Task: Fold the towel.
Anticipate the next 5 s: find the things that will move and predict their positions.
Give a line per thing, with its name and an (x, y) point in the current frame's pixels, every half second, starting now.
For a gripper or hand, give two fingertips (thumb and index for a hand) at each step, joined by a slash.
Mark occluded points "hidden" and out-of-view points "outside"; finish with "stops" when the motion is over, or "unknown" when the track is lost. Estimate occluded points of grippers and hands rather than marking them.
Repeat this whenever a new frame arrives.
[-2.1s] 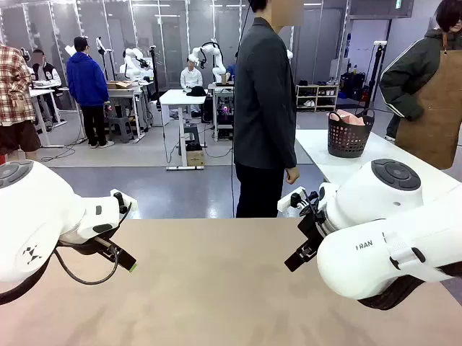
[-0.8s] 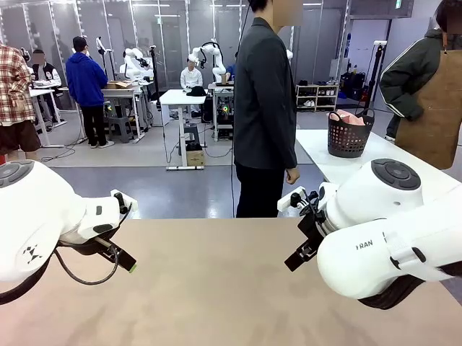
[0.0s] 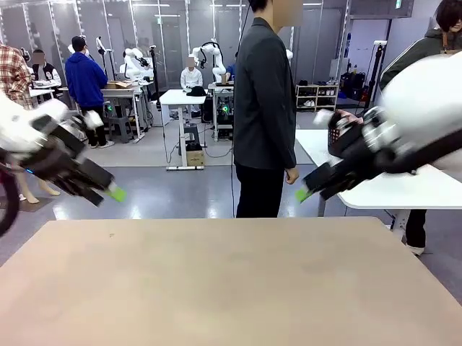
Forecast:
black perforated basket: (350, 135) (350, 135) (350, 135) (350, 135) (350, 135) (326, 134) (288, 145) (245, 166) (259, 196) (295, 220) (298, 222)
pink towel: (349, 130) (349, 130) (349, 130) (349, 130) (349, 130) (324, 129) (285, 139) (244, 159) (258, 186) (292, 210) (288, 201)
hand on the left: (298, 177)/(292, 183) (298, 177)/(293, 183) (308, 168)/(304, 173) (346, 127)/(348, 134) (348, 121)/(357, 130) (312, 131)/(319, 142) (268, 138)/(273, 148) (220, 146)/(217, 162) (233, 161)/(225, 178) (269, 182)/(259, 204) (277, 189)/(270, 203)
hand on the right: outside outside outside outside outside outside (277, 170)/(280, 175) (269, 180)/(272, 187) (283, 184)/(287, 190) (304, 179)/(308, 189) (311, 182)/(318, 193)
robot's left gripper: (122, 201)/(102, 203) (22, 154)/(20, 177) outside stops
robot's right gripper: (321, 200)/(297, 200) (404, 190)/(395, 163) (457, 213)/(456, 180) (457, 217)/(456, 184) stops

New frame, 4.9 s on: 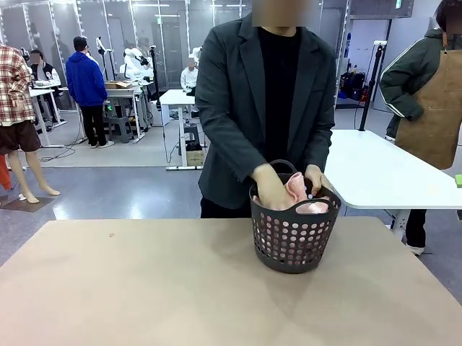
black perforated basket: (295, 222) (311, 221) (313, 220) stops
pink towel: (292, 217) (271, 137) (245, 174) (220, 211) (195, 249) (199, 245) (199, 244) (180, 225) (173, 183) (173, 244) (172, 254)
hand on the left: (289, 202)/(279, 215) (228, 138)/(234, 154) (197, 176)/(197, 192) (167, 215)/(161, 230) (136, 254)/(124, 269) (148, 236)/(142, 245) (153, 222)/(148, 230) (128, 180)/(121, 191) (115, 9)/(118, 16) (133, 130)/(128, 135) (115, 157)/(112, 162)
hand on the right: (307, 183)/(314, 194) (326, 177)/(334, 190) (296, 190)/(302, 202) (266, 203)/(270, 214) (235, 216)/(238, 226) (233, 221)/(239, 229) (242, 228)/(248, 235) (224, 175)/(222, 184) (269, 38)/(266, 48) (250, 118)/(248, 127) (261, 143)/(257, 155)

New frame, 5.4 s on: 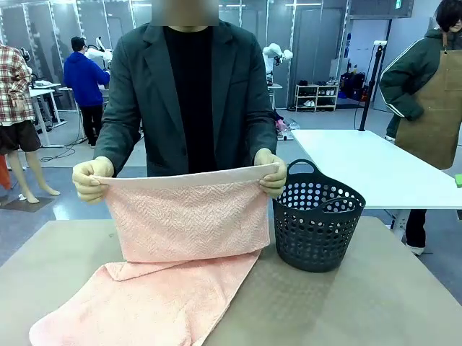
pink towel: (171, 263) (172, 263) (173, 262) (174, 260) (175, 258) (175, 257) (176, 255) (176, 254) stops
hand on the left: (101, 179)/(100, 183) (106, 181)/(103, 185) (111, 177)/(108, 183) (112, 171)/(112, 180) (112, 168)/(116, 178) (111, 164)/(120, 177) (111, 161)/(119, 175) (111, 159)/(117, 172) (107, 150)/(114, 168) (105, 145)/(113, 165) (110, 144)/(114, 165)
hand on the right: (269, 164)/(263, 178) (275, 165)/(270, 178) (282, 163)/(276, 175) (286, 161)/(280, 173) (288, 158)/(283, 171) (290, 156)/(286, 169) (292, 153)/(287, 166) (293, 149)/(288, 163) (291, 146)/(287, 160) (290, 144)/(285, 158) (287, 143)/(283, 157)
robot's left gripper: outside outside outside outside (44, 159)/(42, 134) (49, 162)/(47, 138) (72, 159)/(75, 133) (116, 167)/(125, 141) (132, 174)/(143, 148) (141, 181)/(148, 164) (142, 178)/(144, 172)
robot's right gripper: (460, 218)/(458, 184) (460, 218)/(458, 184) (460, 202)/(455, 173) (417, 153)/(401, 154) (361, 134)/(346, 155) (357, 133)/(343, 154) (335, 121)/(325, 147) (266, 129)/(268, 157) (245, 148)/(250, 174) (248, 166)/(253, 186) (254, 169)/(257, 184)

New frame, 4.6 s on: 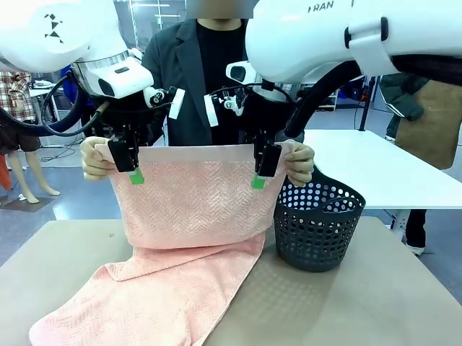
pink towel: (176, 250) (176, 251) (176, 252) (176, 252) (176, 252) (175, 252) (179, 250) (196, 215) (203, 180) (196, 187) (195, 211)
hand on the left: (105, 144)/(113, 165) (111, 144)/(114, 165) (113, 145)/(114, 166) (112, 147)/(113, 168) (112, 149)/(111, 172) (91, 245)/(77, 262) (122, 264)/(110, 281) (170, 187)/(164, 198) (191, 112)/(187, 122) (185, 125)/(182, 136) (199, 167)/(198, 179)
hand on the right: (289, 143)/(284, 157) (286, 143)/(283, 157) (286, 143)/(284, 158) (285, 144)/(284, 160) (283, 145)/(284, 167) (248, 151)/(255, 162) (240, 198)/(243, 212) (233, 185)/(228, 195) (235, 142)/(229, 149) (246, 141)/(241, 150) (240, 160)/(232, 169)
robot's right gripper: (248, 173)/(252, 186) (255, 174)/(257, 180) (257, 173)/(257, 174) stops

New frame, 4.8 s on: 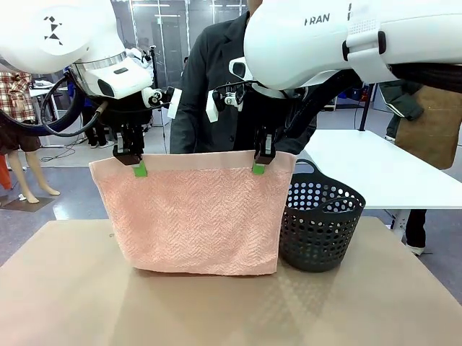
pink towel: (195, 211) (195, 211) (194, 210) (194, 210) (193, 209) (193, 208) (193, 207) (194, 207) (194, 208) (195, 208) (196, 200)
hand on the left: (192, 171)/(188, 184) (209, 162)/(214, 173) (183, 168)/(184, 179) (156, 174)/(155, 184) (132, 175)/(128, 186) (122, 160)/(118, 170) (112, 144)/(107, 154) (111, 148)/(107, 156) (112, 150)/(108, 156) (112, 148)/(109, 156) (111, 136)/(107, 144)
hand on the right: (251, 167)/(243, 178) (224, 149)/(215, 155) (233, 151)/(227, 160) (242, 152)/(240, 166) (252, 152)/(252, 168) (266, 147)/(265, 158) (279, 142)/(277, 148) (279, 143)/(277, 149) (279, 143)/(277, 149) (279, 143)/(278, 150) (282, 137)/(278, 145)
robot's left gripper: (142, 174)/(143, 174) (142, 174)/(143, 174) (142, 174)/(143, 174) (142, 174)/(143, 174) (142, 174)/(143, 174) (142, 174)/(143, 174) (142, 174)/(143, 174) (142, 174)/(143, 174) (142, 174)/(143, 174) (142, 176)/(143, 173) (135, 172)/(143, 148)
robot's right gripper: (256, 173)/(256, 173) (256, 173)/(256, 173) (256, 173)/(256, 173) (256, 173)/(256, 173) (256, 173)/(256, 173) (256, 173)/(256, 173) (256, 173)/(256, 173) (256, 173)/(256, 173) (256, 173)/(256, 173) (256, 166)/(256, 177) (258, 145)/(258, 171)

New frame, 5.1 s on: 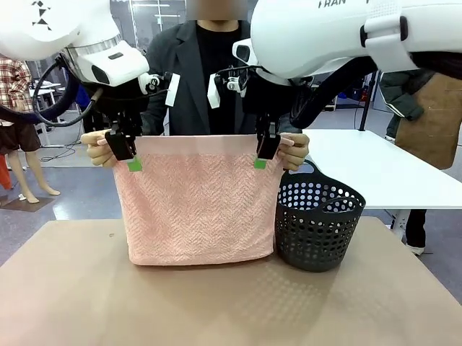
pink towel: (196, 197) (200, 195) (199, 191) (197, 193) (196, 195) (195, 196) (195, 197) (195, 197) (195, 197) (195, 195) (193, 187)
hand on the left: (111, 133)/(106, 141) (112, 129)/(114, 138) (113, 125)/(110, 135) (115, 128)/(109, 138) (115, 130)/(108, 141) (114, 132)/(107, 143) (114, 133)/(108, 144) (103, 156)/(103, 172) (127, 232)/(123, 243) (133, 231)/(129, 242) (133, 213)/(130, 223)
hand on the right: (282, 135)/(279, 144) (287, 134)/(284, 146) (290, 129)/(283, 138) (290, 130)/(284, 141) (290, 131)/(284, 143) (289, 132)/(284, 144) (288, 133)/(284, 145) (275, 131)/(276, 146) (257, 222)/(253, 236) (259, 226)/(254, 237) (260, 206)/(255, 218)
robot's left gripper: (135, 168)/(142, 145) (133, 138)/(139, 108) (138, 137)/(145, 109) (147, 155)/(152, 135) (151, 161)/(154, 152) (151, 159)/(151, 157) stops
robot's right gripper: (258, 141)/(258, 167) (263, 108)/(262, 138) (264, 108)/(263, 136) (258, 133)/(257, 159) (253, 158)/(253, 162) stops

